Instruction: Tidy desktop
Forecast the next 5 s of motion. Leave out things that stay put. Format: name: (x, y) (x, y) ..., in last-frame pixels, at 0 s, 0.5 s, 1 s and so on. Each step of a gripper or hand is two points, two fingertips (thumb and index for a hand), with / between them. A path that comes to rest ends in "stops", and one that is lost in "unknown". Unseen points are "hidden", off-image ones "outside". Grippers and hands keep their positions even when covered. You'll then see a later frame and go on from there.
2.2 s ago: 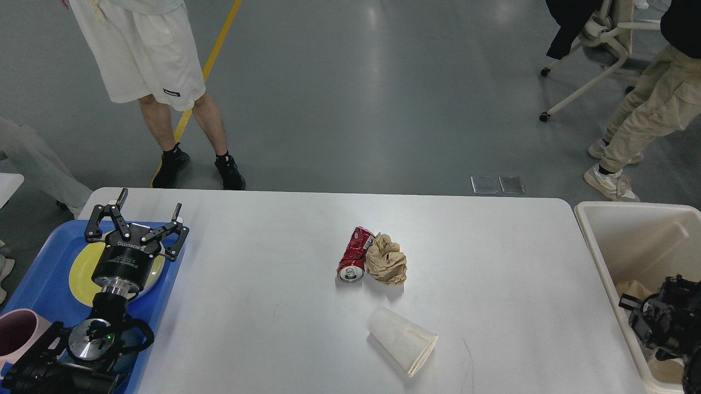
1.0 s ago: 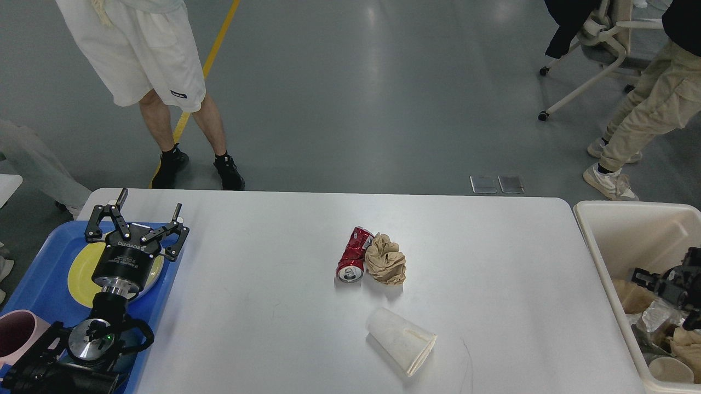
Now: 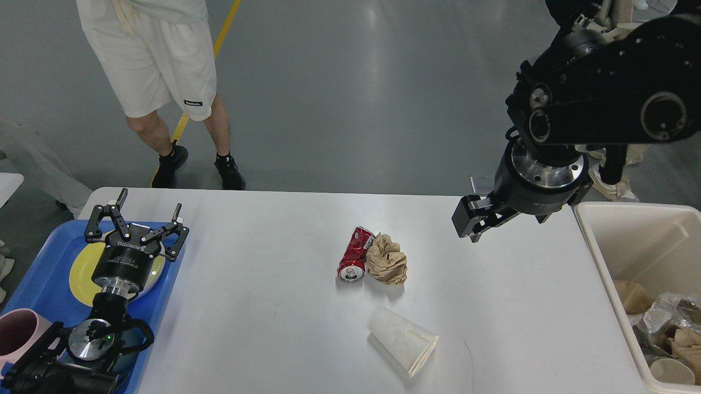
white paper cup: (403, 340) (403, 340) (403, 340) (404, 340) (405, 340) (404, 340) (407, 338) (421, 328) (453, 297) (513, 256) (622, 264)
robot's right gripper: (476, 236)/(535, 217) (403, 304)/(452, 288) (383, 333)/(423, 311) (392, 346)/(427, 320) (393, 354)/(428, 329) (408, 351)/(415, 345) (414, 350)/(414, 350) (419, 344)/(419, 344) (455, 304)/(455, 304) (493, 255)/(493, 255) (652, 260)/(652, 260)

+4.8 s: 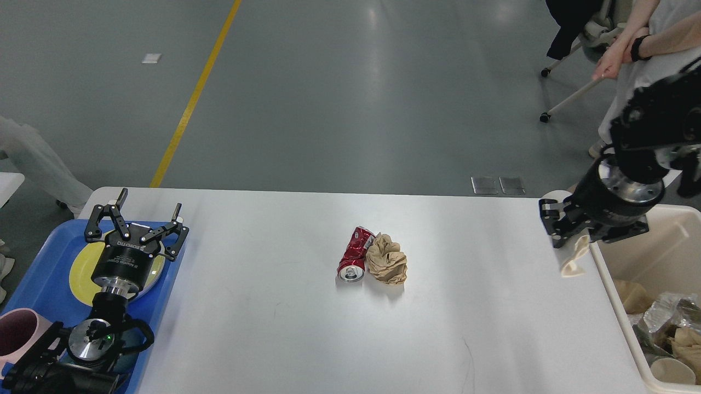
white paper cup: (567, 238) (696, 301) (685, 315) (682, 331) (675, 347) (669, 362) (670, 369) (670, 369) (670, 369) hidden hidden
robot's right gripper: (574, 246)/(574, 246) outside (685, 325)/(685, 325) (683, 346)/(683, 346) (654, 334)/outside (658, 334)/outside (673, 270)/outside (605, 245)/(671, 242) (498, 245)/(558, 229) (430, 223)/(478, 213) (377, 240)/(417, 238)

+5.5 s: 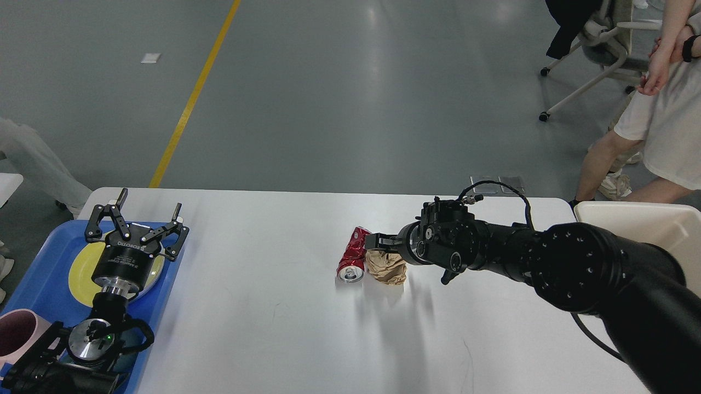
crumpled brown paper: (387, 259) (386, 262) (384, 266) (390, 268) (444, 262) (540, 257) hidden hidden (693, 337) (688, 334) (674, 344)
robot's right gripper: (373, 247)/(412, 251) (367, 255)/(405, 262) (384, 270)/(384, 270) (392, 273)/(392, 273) (451, 263)/(451, 263) (562, 254)/(562, 254) (626, 231)/(626, 231) outside outside (676, 334)/outside (673, 329)/outside

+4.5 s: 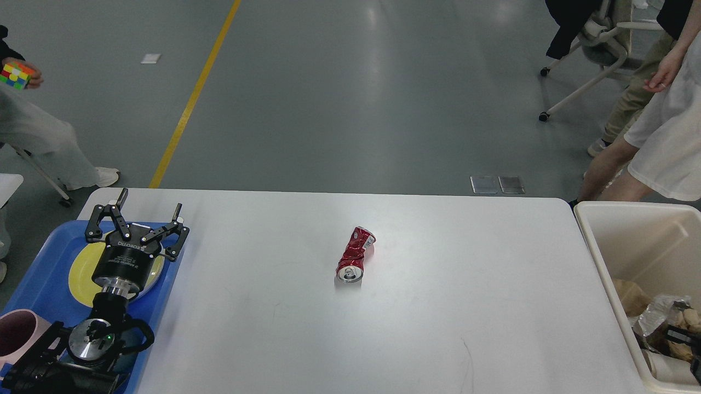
crumpled brown paper: (688, 334) (674, 344) (675, 345) (676, 346) (676, 346) (676, 346) (676, 346) hidden hidden hidden hidden
crushed red can: (355, 254) (357, 255) (412, 276) (428, 282) (428, 282) (428, 282) (428, 282) (428, 282) (428, 282) (429, 282) (435, 283)
human hand: outside (302, 179)/(305, 194) (372, 218)/(372, 227) (355, 189)/(360, 198) outside outside outside outside outside outside outside
robot's right gripper: (676, 332)/outside (673, 328)/outside (692, 290)/outside (629, 209)/outside (537, 216)/(603, 199) (501, 219)/(558, 219) (430, 256)/(473, 268) (411, 277)/(450, 287) (410, 274)/(445, 282) (426, 283)/(426, 283) (431, 283)/(431, 283)

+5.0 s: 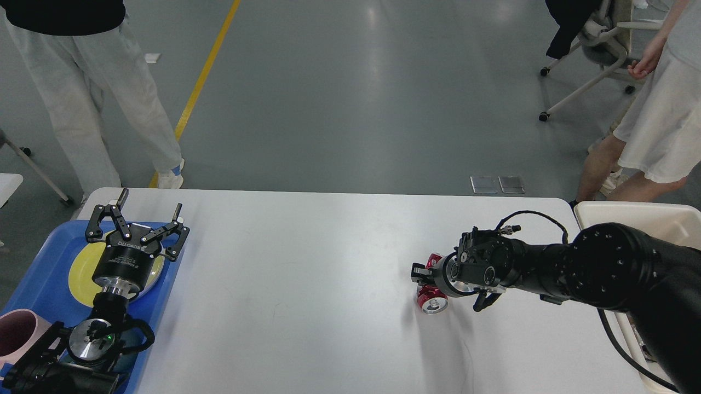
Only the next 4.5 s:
crushed red can: (434, 283) (466, 268) (565, 263) (678, 273) hidden (691, 341) (672, 346) (675, 350) (673, 353) hidden
robot's right gripper: (431, 283)/(431, 283) (476, 270)/(476, 270) (563, 261)/(563, 261) (676, 263)/(676, 263) outside (691, 342)/(697, 345) (673, 322)/outside (688, 256)/outside (647, 139)/(603, 170) (613, 179)/(567, 202)

